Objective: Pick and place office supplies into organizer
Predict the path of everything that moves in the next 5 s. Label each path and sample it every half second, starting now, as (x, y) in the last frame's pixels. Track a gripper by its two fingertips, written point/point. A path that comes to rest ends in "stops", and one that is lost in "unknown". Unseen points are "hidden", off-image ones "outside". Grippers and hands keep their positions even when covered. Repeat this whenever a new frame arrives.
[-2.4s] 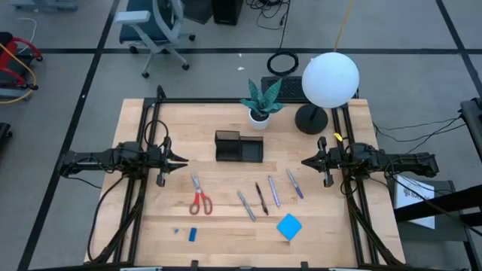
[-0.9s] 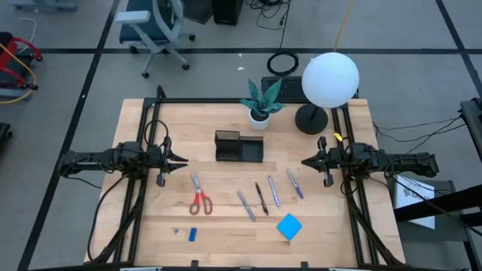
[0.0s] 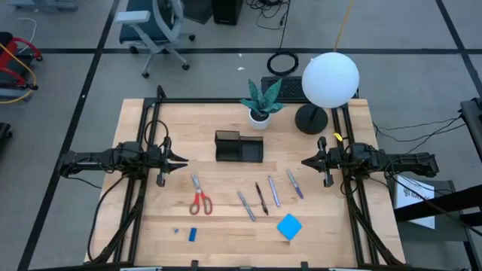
robot's left gripper: (188, 162)/(188, 165) (188, 158)/(188, 162) (188, 158)/(188, 162) (187, 156)/(187, 159) (184, 152)/(184, 155) stops
robot's right gripper: (301, 164)/(301, 164) (301, 164)/(301, 164) (301, 164)/(301, 164) (301, 164)/(301, 164) (301, 164)/(301, 164) (301, 164)/(301, 164) (307, 164)/(307, 164) (316, 161)/(316, 161) (321, 159)/(321, 159) (320, 154)/(320, 154) (313, 143)/(313, 143)

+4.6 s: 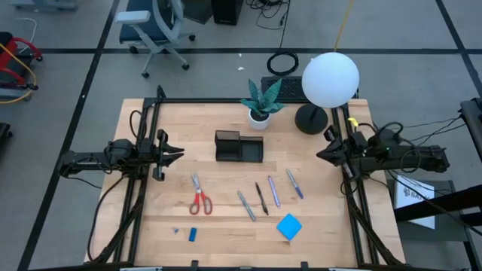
robot's right gripper: (317, 154)/(317, 154) (312, 140)/(312, 140) (308, 134)/(308, 134) (304, 129)/(304, 129) (300, 139)/(300, 139) (301, 145)/(301, 145) (302, 155)/(302, 155) (304, 164)/(304, 164) (304, 169)/(304, 169) (297, 178)/(297, 178) (298, 180)/(298, 180)

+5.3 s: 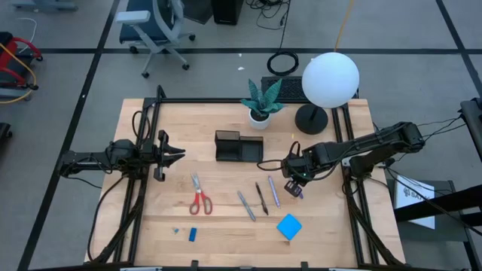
gray pen with blue grip: (294, 184) (294, 184) (294, 184) (294, 184) (294, 184) (296, 184) (297, 184) (294, 181) (288, 180) (277, 175) (264, 166)
robot's right gripper: (297, 181)/(297, 181) (295, 179)/(297, 176) (291, 184)/(295, 181) (292, 185)/(296, 181) (292, 185)/(295, 181) (295, 185)/(298, 182) (293, 184)/(296, 181) (293, 182)/(294, 181) (289, 181)/(289, 180) (276, 175)/(277, 174) (263, 166)/(263, 165)

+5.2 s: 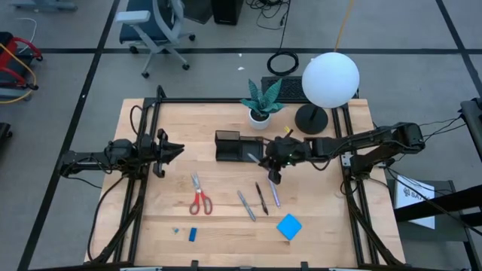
gray pen with blue grip: (259, 163) (253, 162) (247, 161) (248, 176) (246, 172) (244, 167) (242, 169) (241, 172) (240, 173) stops
robot's left gripper: (184, 147)/(184, 150) (185, 146)/(185, 150) (193, 142)/(192, 152) (223, 155)/(221, 168) (235, 159)/(234, 172) (235, 164)/(233, 178) (235, 162)/(233, 176) (244, 163)/(243, 177) (246, 163)/(245, 176) (246, 169)/(245, 172) (242, 171)/(242, 174)
robot's right gripper: (258, 163)/(258, 162) (248, 157)/(248, 156) (246, 162)/(246, 161) (247, 179)/(247, 177) (246, 174)/(246, 173) (244, 167)/(244, 166) (239, 174)/(239, 173) stops

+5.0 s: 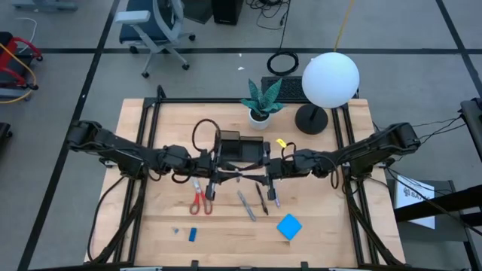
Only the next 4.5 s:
gray pen with blue grip: (238, 175) (235, 178) (235, 178) (239, 179) (244, 183) (250, 187) (252, 189) (252, 187) (255, 184) (262, 171)
robot's left gripper: (242, 171)/(242, 174) (241, 171)/(240, 174) (241, 167)/(241, 169) (249, 171)/(249, 172) (254, 171)/(253, 172) (258, 176)/(257, 178) (258, 176)/(258, 178) (260, 170)/(259, 174) (260, 172)/(256, 182) (250, 168)/(248, 180)
robot's right gripper: (242, 176)/(242, 170) (251, 193)/(251, 188) (255, 192)/(255, 190) (250, 193)/(250, 194) (246, 194)/(246, 197) (245, 194)/(245, 197) (245, 195)/(245, 195) (246, 192)/(247, 193) (249, 190)/(250, 190) (256, 179)/(257, 179)

